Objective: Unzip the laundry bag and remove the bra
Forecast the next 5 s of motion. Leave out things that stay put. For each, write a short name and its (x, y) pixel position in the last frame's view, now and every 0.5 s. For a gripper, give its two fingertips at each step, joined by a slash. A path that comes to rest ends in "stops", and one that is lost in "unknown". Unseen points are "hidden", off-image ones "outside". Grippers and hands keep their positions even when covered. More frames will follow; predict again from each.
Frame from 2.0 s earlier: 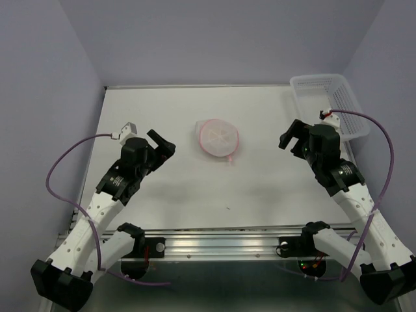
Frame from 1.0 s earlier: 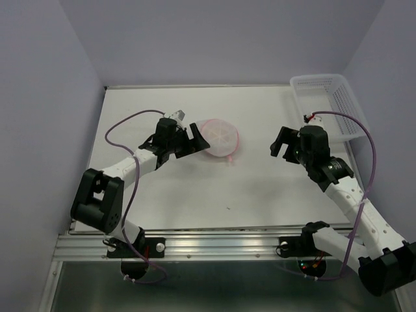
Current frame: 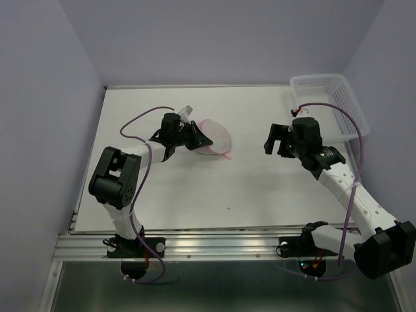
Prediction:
white mesh laundry bag with pink trim: (213, 137) (213, 143) (213, 148) (214, 149) (215, 150) (216, 150) (217, 151) (218, 150) (217, 149) (218, 147) (222, 145)
beige bra: (213, 139) (211, 148) (211, 153) (212, 155) (213, 155) (214, 156) (215, 157) (216, 156) (215, 155) (216, 152) (220, 149)
robot's left gripper: (212, 142)/(212, 142) (215, 141)/(215, 141) (217, 144)/(217, 144) (217, 145)/(217, 145) (218, 145)/(218, 145) (218, 146)/(218, 146) (219, 147)/(219, 147) (213, 149)/(213, 149) (209, 149)/(209, 149) (197, 150)/(208, 141) (199, 150)/(215, 143)
robot's right gripper: (265, 145)/(286, 147) (234, 163)/(253, 162) (223, 168)/(240, 168) (227, 162)/(236, 163) (229, 160)/(234, 160) (229, 160)/(233, 160) (233, 156)/(233, 156) (238, 156)/(238, 156) (244, 149)/(244, 149) (244, 152)/(244, 152) (239, 160)/(239, 160)

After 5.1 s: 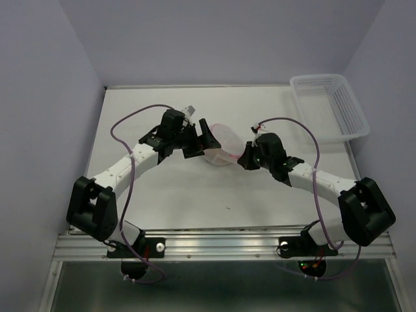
white mesh laundry bag with pink trim: (223, 144) (224, 145) (224, 147) (224, 147) (227, 141) (236, 145) (250, 157) (256, 160) (256, 160) (248, 155) (239, 148)
beige bra: (221, 149) (223, 149) (223, 152) (224, 151) (225, 147) (226, 143) hidden hidden hidden hidden (238, 152)
robot's left gripper: (203, 152)/(219, 145) (218, 159)/(232, 152) (231, 153)/(232, 153) (226, 150)/(227, 150) (221, 149)/(222, 149) (220, 137)/(222, 136) (203, 137)/(220, 133) (224, 151)/(240, 149) (234, 157)/(247, 155) (243, 156)/(243, 156) (222, 143)/(222, 143)
robot's right gripper: (237, 161)/(237, 161) (232, 160)/(232, 160) (230, 162)/(230, 162) (238, 163)/(238, 163) (253, 149)/(253, 149) (240, 156)/(240, 156) (234, 166)/(234, 166) (237, 169)/(237, 169) (237, 170)/(237, 170) (240, 169)/(240, 169) (247, 168)/(247, 168)

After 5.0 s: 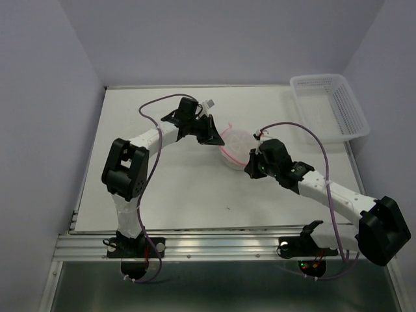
white mesh laundry bag with pink trim: (239, 149) (238, 143) (239, 143) (240, 147) (241, 149) (238, 150) (235, 150) (236, 145) (239, 140) (243, 141) (246, 140)
beige bra: (238, 152) (237, 148) (238, 147) (240, 150) (240, 151) (238, 153) (235, 154) (235, 151) (238, 147) (241, 146) (245, 145)
robot's left gripper: (224, 144)/(224, 144) (224, 137)/(224, 137) (219, 131)/(226, 130) (210, 143)/(225, 139) (225, 161)/(239, 155) (238, 156)/(238, 156) (234, 149)/(234, 149) (228, 149)/(228, 149) (228, 145)/(228, 145) (222, 145)/(231, 144) (219, 148)/(231, 144)
robot's right gripper: (246, 169)/(246, 169) (263, 151)/(263, 151) (254, 160)/(254, 160) (242, 170)/(242, 170) (238, 171)/(238, 171) (239, 171)/(239, 171) (246, 168)/(246, 168) (261, 151)/(261, 151) (263, 138)/(263, 138) (268, 141)/(268, 141) (250, 158)/(250, 158)

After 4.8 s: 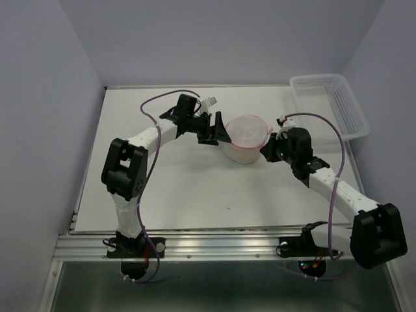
white mesh laundry bag with pink trim: (246, 139) (248, 142) (248, 145) (247, 146) (245, 146) (247, 148) stops
robot's left gripper: (219, 144)/(231, 141) (225, 147)/(236, 142) (235, 142)/(235, 142) (234, 143)/(234, 143) (233, 145)/(233, 145) (236, 148)/(236, 148) (233, 152)/(233, 152) (233, 152)/(233, 152) (232, 152)/(232, 152) (230, 151)/(230, 151) (222, 147)/(230, 147)
robot's right gripper: (259, 150)/(259, 150) (248, 161)/(248, 161) (249, 163)/(249, 163) (258, 163)/(258, 163) (259, 161)/(259, 161) (251, 152)/(270, 150) (262, 138)/(280, 139) (252, 145)/(265, 142) (249, 148)/(260, 144) (254, 146)/(258, 144) (255, 146)/(259, 144)

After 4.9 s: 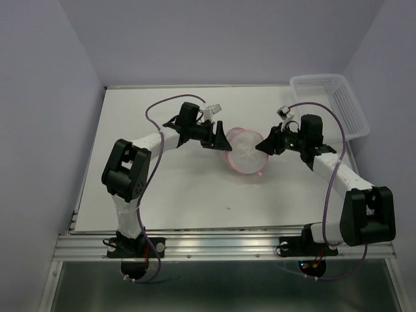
white mesh laundry bag with pink trim: (246, 151) (245, 152) (245, 153) (233, 152) (221, 144) (225, 152) (236, 169) (244, 172) (245, 172) (246, 172) (245, 178)
beige bra: (246, 151) (245, 151) (244, 152) (239, 150) (226, 138) (224, 139) (230, 149) (234, 155) (236, 154) (237, 153) (236, 148)
robot's left gripper: (224, 148)/(232, 149) (218, 130)/(229, 129) (227, 134)/(240, 138) (229, 132)/(229, 132) (226, 130)/(226, 130) (227, 130)/(227, 130) (223, 144)/(223, 144) (224, 143)/(224, 143) (226, 146)/(226, 146) (227, 147)/(227, 147) (223, 150)/(223, 150)
robot's right gripper: (255, 146)/(258, 144) (255, 148)/(257, 145) (254, 151)/(256, 147) (247, 159)/(247, 159) (240, 153)/(242, 151) (222, 144)/(224, 143) (225, 144)/(229, 143) (222, 149)/(239, 149) (230, 153)/(239, 153) (232, 152)/(232, 152) (229, 138)/(229, 138)

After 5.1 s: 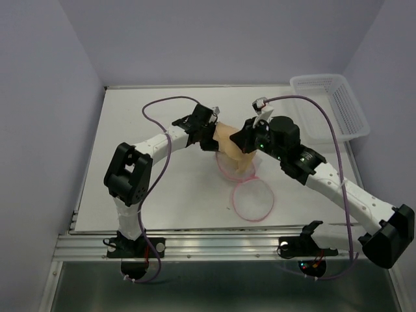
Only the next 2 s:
white mesh laundry bag with pink trim: (244, 180) (240, 178) (239, 176) stops
beige bra: (235, 146) (289, 100) (318, 108) (326, 122) (326, 122)
robot's left gripper: (222, 150)/(222, 150) (215, 151)/(215, 151) (213, 151)/(213, 151) (197, 145)/(216, 140) (159, 137)/(180, 127)
robot's right gripper: (230, 136)/(230, 136) (297, 73)/(297, 73) (341, 78)/(341, 78) (324, 85)/(348, 91) (313, 131)/(334, 143)

